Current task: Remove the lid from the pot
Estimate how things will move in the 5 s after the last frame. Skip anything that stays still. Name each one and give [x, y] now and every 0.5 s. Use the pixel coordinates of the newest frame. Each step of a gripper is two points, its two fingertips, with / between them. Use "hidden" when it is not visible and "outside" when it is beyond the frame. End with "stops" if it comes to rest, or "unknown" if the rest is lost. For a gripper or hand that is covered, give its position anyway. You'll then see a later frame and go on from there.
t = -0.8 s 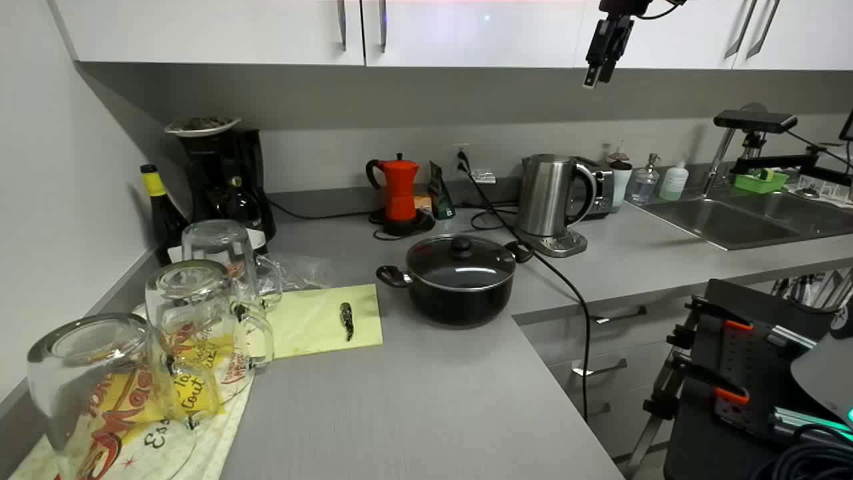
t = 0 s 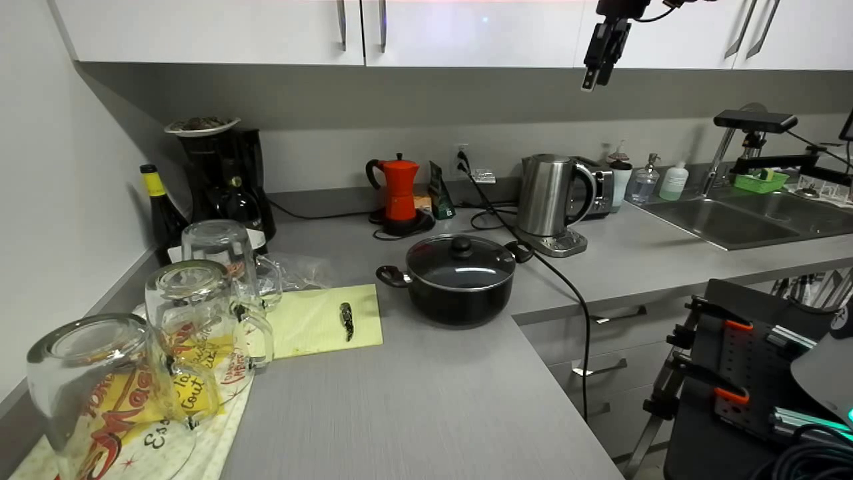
glass pot lid: [461, 261] [461, 261] [461, 261] [461, 261] [461, 261] [461, 261] [461, 261] [461, 261] [458, 258] [453, 251] [448, 244]
gripper: [600, 84]/[586, 91] [564, 113]/[556, 123] [518, 146]/[515, 157] [484, 179]/[483, 191] [469, 201]/[470, 214] [462, 221]/[465, 234] [460, 238]/[463, 252] [463, 240]/[466, 253] [461, 240]/[462, 247] [459, 235]/[461, 242] [453, 218]/[456, 226]

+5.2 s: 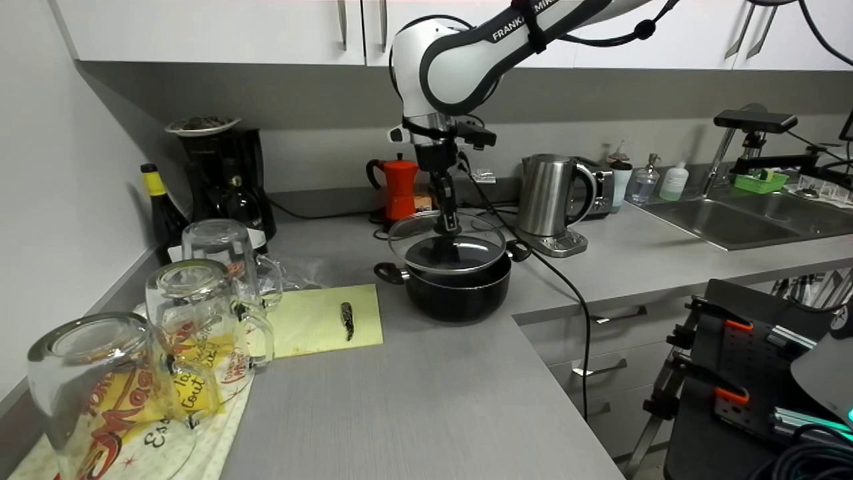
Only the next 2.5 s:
glass pot lid: [446, 241] [446, 270] [449, 308] [456, 341] [464, 373] [473, 405]
gripper: [448, 219]/[452, 228] [442, 243]/[452, 254] [443, 280]/[457, 292] [438, 307]/[457, 320] [451, 347]/[475, 360] [460, 376]/[486, 387]

